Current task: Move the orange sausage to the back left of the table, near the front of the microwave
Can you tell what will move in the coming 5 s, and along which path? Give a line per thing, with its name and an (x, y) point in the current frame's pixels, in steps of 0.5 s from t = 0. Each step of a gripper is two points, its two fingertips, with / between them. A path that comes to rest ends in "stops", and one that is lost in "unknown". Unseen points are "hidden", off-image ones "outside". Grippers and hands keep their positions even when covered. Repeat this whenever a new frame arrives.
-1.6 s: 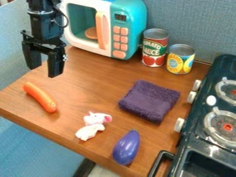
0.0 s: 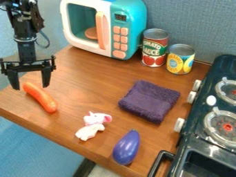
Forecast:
orange sausage: (41, 96) (41, 96) (41, 96) (42, 95) (47, 80) (49, 69) (50, 69) (50, 67) (51, 68) stops
black robot gripper: (17, 89)/(46, 86) (21, 94)/(48, 91) (26, 100)/(52, 93) (33, 103)/(53, 97) (40, 83)/(57, 84) (43, 70)/(57, 74) (45, 69)/(55, 73) (45, 67)/(55, 71) (45, 68)/(57, 73) (44, 68)/(60, 73) (43, 65)/(58, 71)

